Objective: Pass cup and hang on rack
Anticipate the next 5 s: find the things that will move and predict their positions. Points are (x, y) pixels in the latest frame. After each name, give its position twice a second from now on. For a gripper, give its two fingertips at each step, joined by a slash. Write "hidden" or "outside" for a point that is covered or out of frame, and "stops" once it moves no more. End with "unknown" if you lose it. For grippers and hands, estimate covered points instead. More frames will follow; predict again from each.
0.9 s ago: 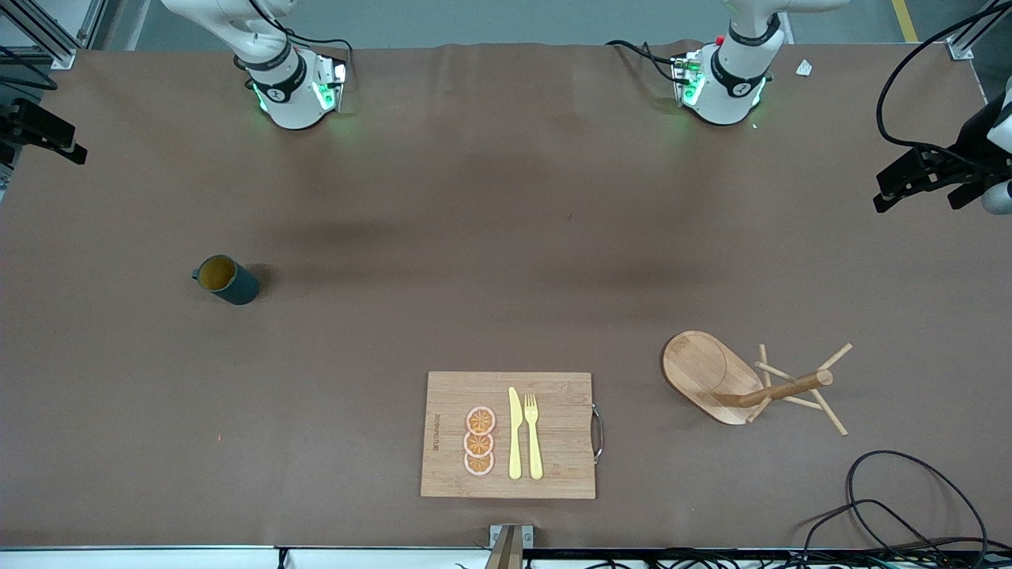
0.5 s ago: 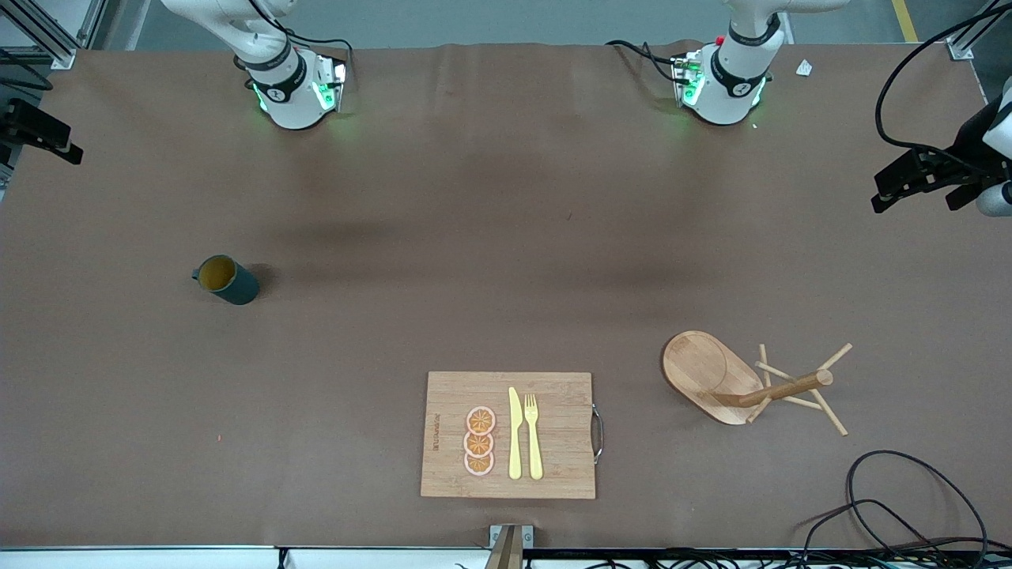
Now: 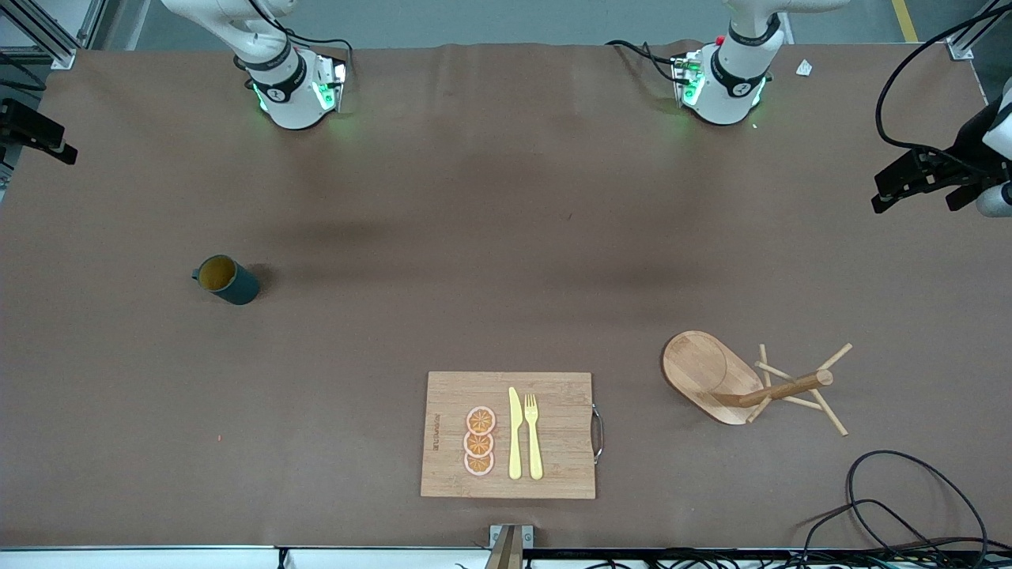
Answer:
dark teal cup: (228, 280) (228, 280) (228, 280) (228, 280) (228, 280) (228, 280) (231, 278) (264, 275) (347, 266) (444, 264) (500, 266)
robot's left gripper: (878, 207)/(947, 205) (882, 209)/(951, 205) (882, 212)/(954, 213) (880, 214)/(951, 217) (889, 219)/(960, 220) (893, 223)/(964, 223) stops
robot's right gripper: (6, 156)/(73, 158) (10, 161)/(77, 162) (53, 215)/(113, 217) (103, 261)/(156, 255) (149, 288)/(192, 273) (181, 293)/(216, 276) (204, 288)/(211, 284) (228, 282)/(229, 281) (328, 268)/(330, 267) (429, 266)/(431, 265) (485, 271)/(486, 271)

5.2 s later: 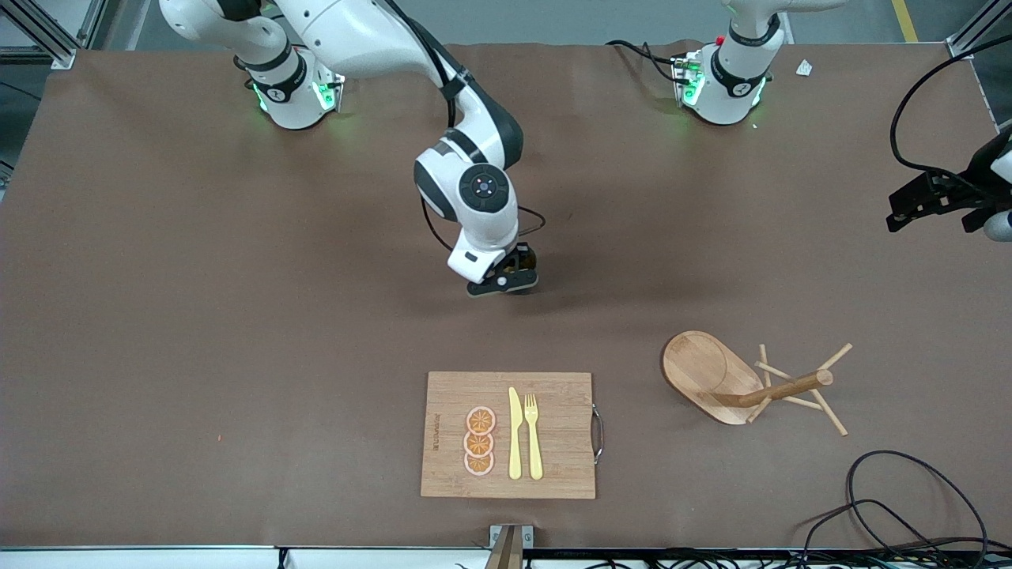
robot's left gripper: (893, 226)/(963, 226) (892, 226)/(961, 226) (890, 230)/(959, 228) (861, 234)/(923, 219) (751, 225)/(806, 194) (619, 229)/(658, 189) (516, 239)/(545, 205) (490, 247)/(515, 218) (493, 271)/(517, 243) (494, 283)/(518, 257) (504, 281)/(516, 268)
robot's right gripper: (497, 270)/(498, 269) (506, 269)/(508, 268) (493, 269)/(521, 263) (399, 282)/(449, 280) (253, 288)/(306, 287) (135, 271)/(189, 270) (81, 254)/(136, 257) (41, 235)/(102, 238) (44, 234)/(106, 236) (50, 235)/(111, 237) (52, 229)/(113, 233)

